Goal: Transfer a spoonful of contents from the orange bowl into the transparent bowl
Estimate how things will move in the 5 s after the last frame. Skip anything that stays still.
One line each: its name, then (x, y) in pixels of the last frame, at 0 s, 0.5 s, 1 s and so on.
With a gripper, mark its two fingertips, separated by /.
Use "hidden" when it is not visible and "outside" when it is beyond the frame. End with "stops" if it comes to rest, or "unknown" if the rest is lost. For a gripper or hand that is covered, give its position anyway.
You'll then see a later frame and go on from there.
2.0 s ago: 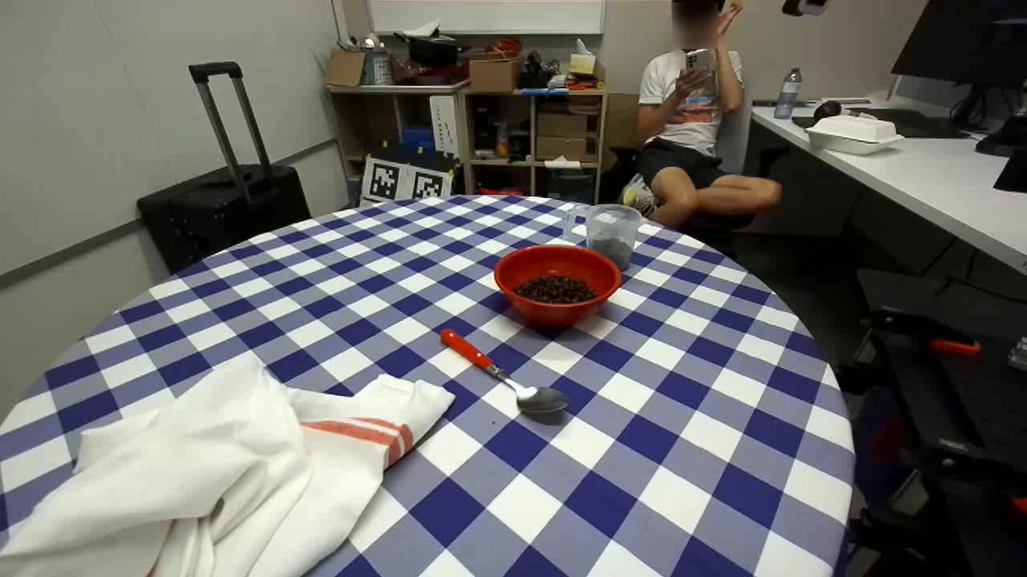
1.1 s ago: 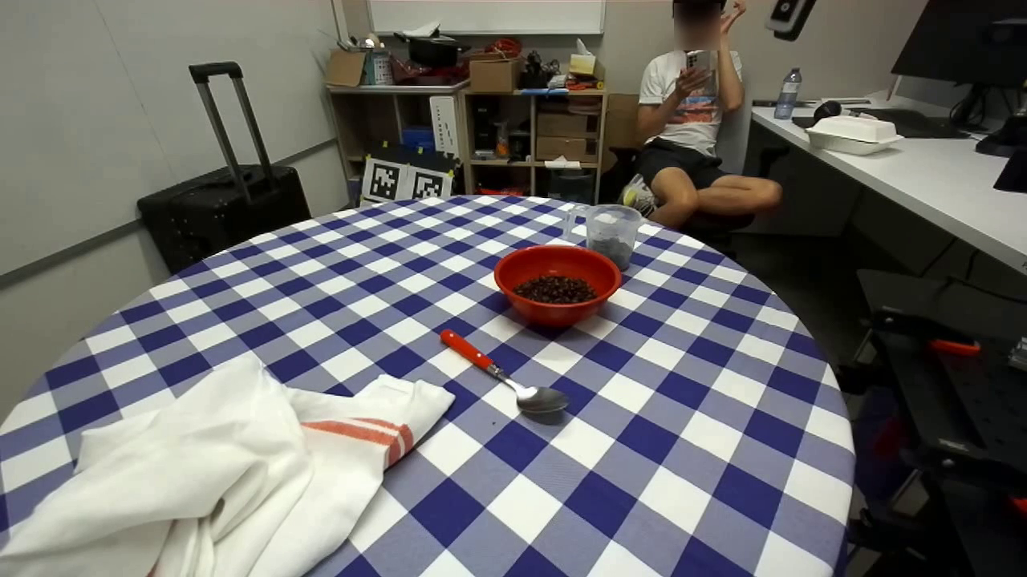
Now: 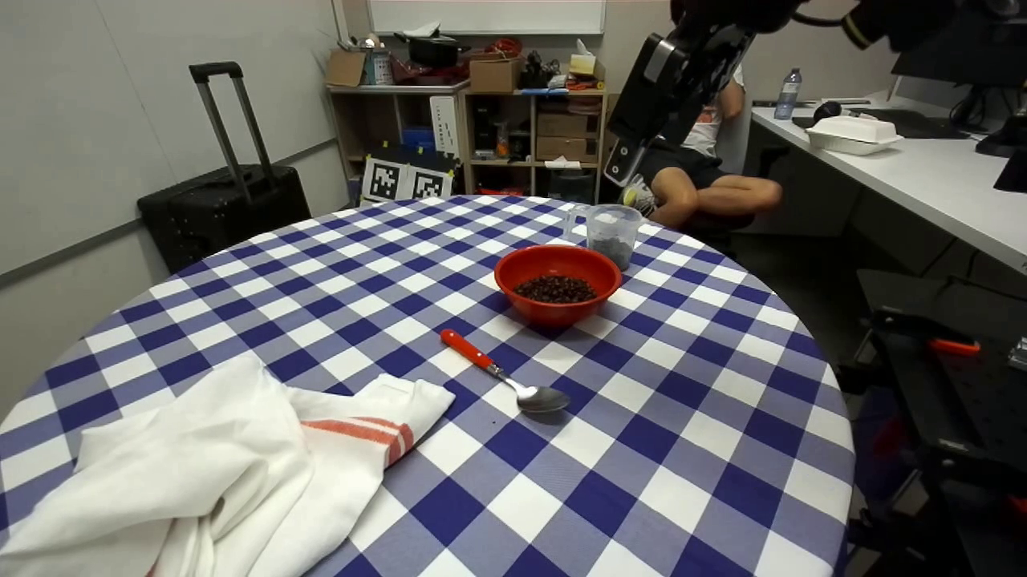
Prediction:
metal spoon with red handle: (507, 377) (507, 377) (507, 377) (507, 377) (507, 377) (507, 377) (507, 377) (507, 377) (505, 383) (469, 359) (436, 297)
gripper: (664, 140)/(613, 177) (653, 136)/(595, 192) (594, 175)/(521, 226) (519, 210)/(440, 254) (496, 248)/(430, 285) (496, 285)/(437, 322) (502, 311)/(446, 348) (500, 339)/(459, 366) (481, 348)/(468, 356) (454, 344)/(440, 351) (387, 231)/(373, 234)

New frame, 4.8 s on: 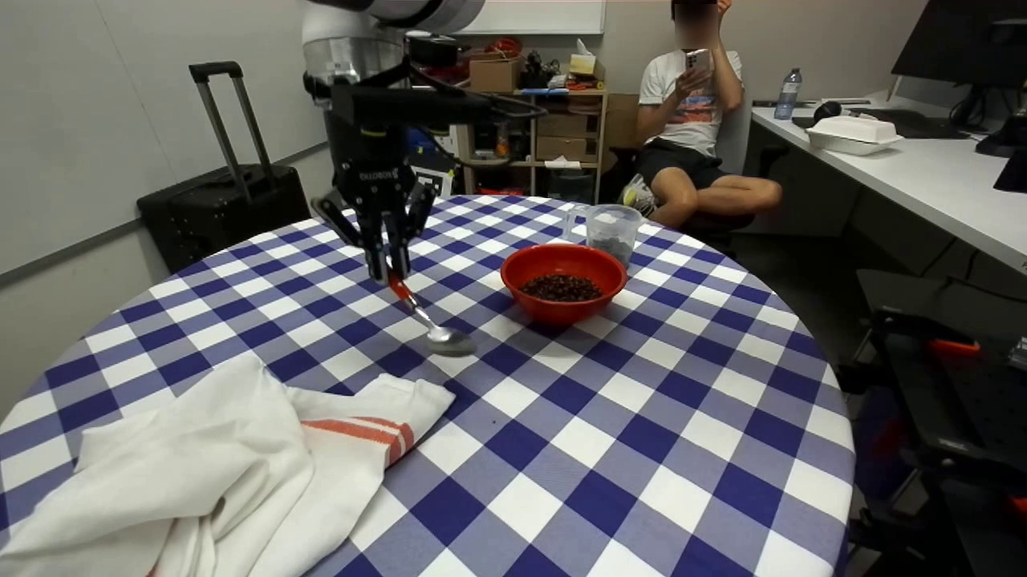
metal spoon with red handle: (427, 317) (449, 267) (472, 216) (495, 169) (538, 186) (571, 202) (563, 217) (555, 231) (553, 244) (563, 253) (582, 266)
gripper: (403, 280)/(389, 284) (406, 191)/(395, 192) (458, 157)/(448, 159) (484, 120)/(474, 121) (530, 121)/(520, 123) (564, 161)/(553, 165) (563, 185)/(551, 188) (546, 194)/(534, 197) (542, 195)/(531, 197) (550, 210)/(539, 213) (571, 235)/(561, 239)

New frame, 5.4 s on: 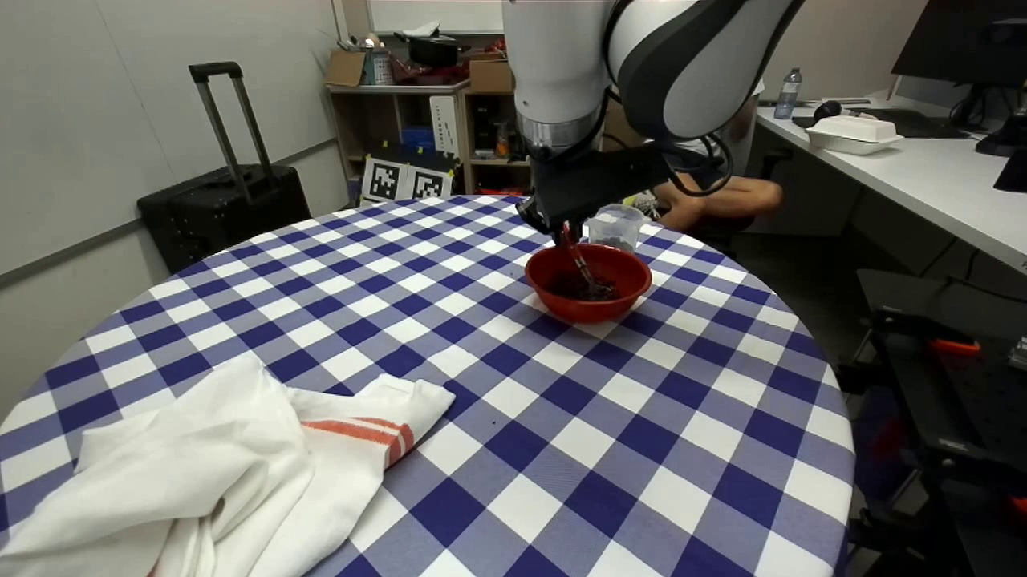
metal spoon with red handle: (584, 269) (572, 270) (558, 261) (569, 261) (579, 261) (562, 247) (544, 232) (536, 212) (547, 182) (564, 164) (587, 164)
gripper: (571, 240)/(560, 244) (562, 244)/(550, 248) (550, 227)/(538, 229) (557, 221)/(546, 224) (566, 234)/(555, 237) (553, 233)/(541, 236) (536, 227)/(524, 229) (522, 184)/(510, 184) (538, 153)/(527, 153) (566, 142)/(555, 141) (592, 140)/(581, 139)

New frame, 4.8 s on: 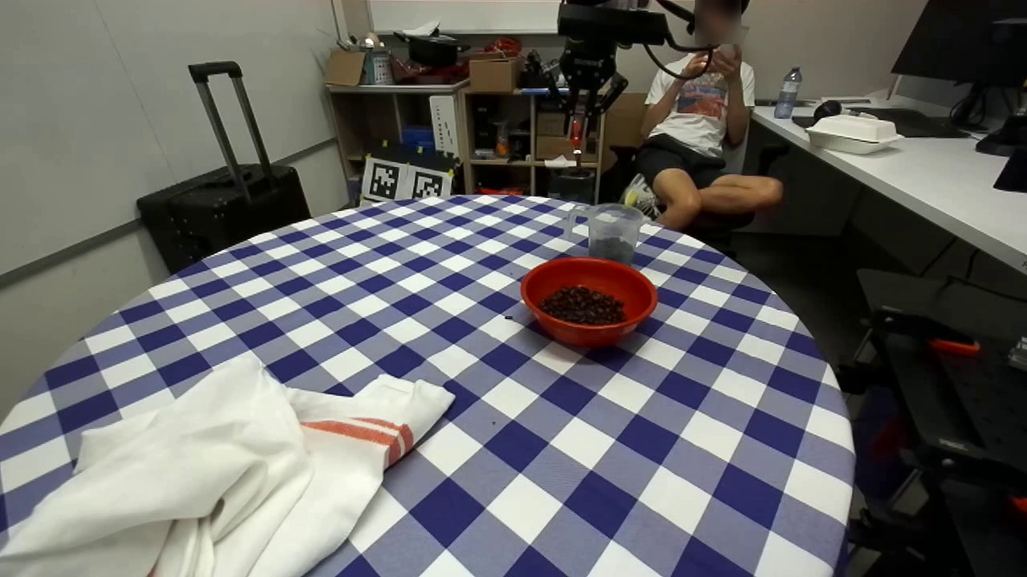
metal spoon with red handle: (579, 162) (599, 168) (610, 173) (614, 173) (616, 171) (617, 169) (620, 165) (622, 160) (615, 143) (617, 133) (629, 165)
gripper: (582, 139)/(571, 138) (605, 150)/(595, 149) (616, 157)/(606, 156) (625, 156)/(615, 156) (625, 142)/(615, 140) (623, 138)/(612, 137) (625, 127)/(614, 126) (628, 122)/(617, 120) (621, 103)/(610, 101) (627, 83)/(616, 80) (637, 130)/(626, 129)

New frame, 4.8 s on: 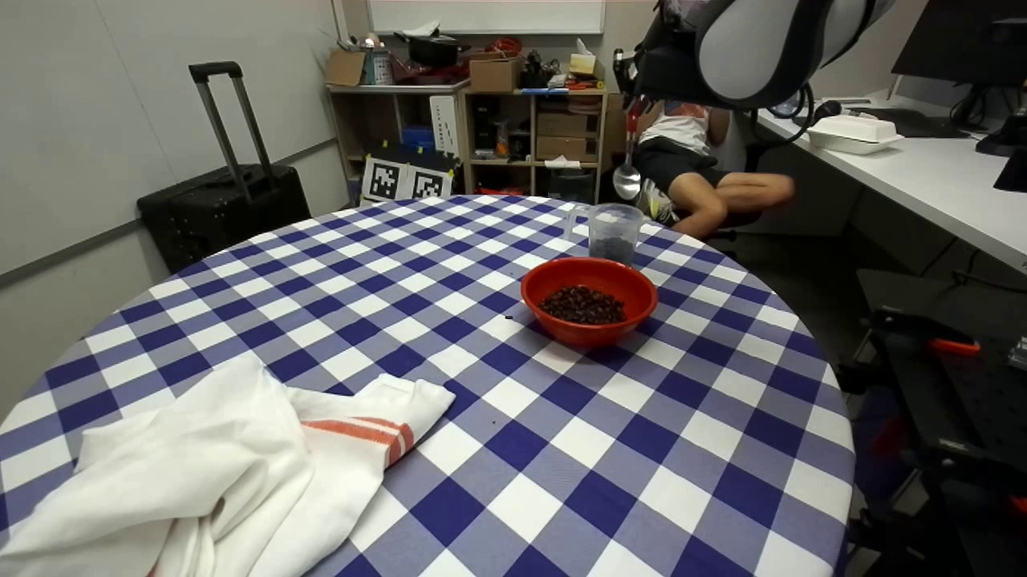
metal spoon with red handle: (627, 157) (628, 176) (592, 167) (530, 200) (468, 233) (438, 272) (430, 314) (454, 325) stops
gripper: (636, 111)/(625, 109) (627, 134)/(615, 134) (582, 124)/(569, 124) (527, 176)/(511, 176) (465, 207)/(448, 207) (434, 247)/(419, 248) (435, 286)/(422, 288) (463, 301)/(439, 307) (477, 270)/(422, 287) (561, 181)/(508, 201) (623, 143)/(574, 141)

